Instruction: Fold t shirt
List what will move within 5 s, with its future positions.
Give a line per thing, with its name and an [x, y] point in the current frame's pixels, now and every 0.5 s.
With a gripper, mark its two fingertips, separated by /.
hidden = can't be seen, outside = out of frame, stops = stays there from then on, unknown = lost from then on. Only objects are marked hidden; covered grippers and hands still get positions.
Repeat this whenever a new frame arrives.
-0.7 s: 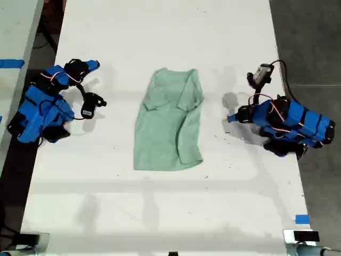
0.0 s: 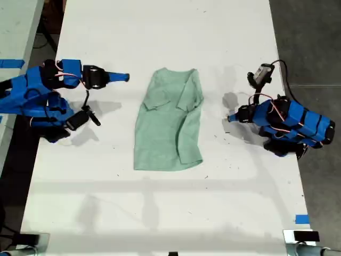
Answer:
robot's left gripper: [130, 75]/[130, 76] [151, 122]/[151, 122] [141, 151]/[149, 151] [136, 146]/[143, 146] [141, 142]/[141, 142] [174, 131]/[174, 131] [177, 132]/[187, 135] [137, 50]/[137, 50] [114, 68]/[114, 68] [111, 67]/[111, 67] [111, 67]/[111, 67]

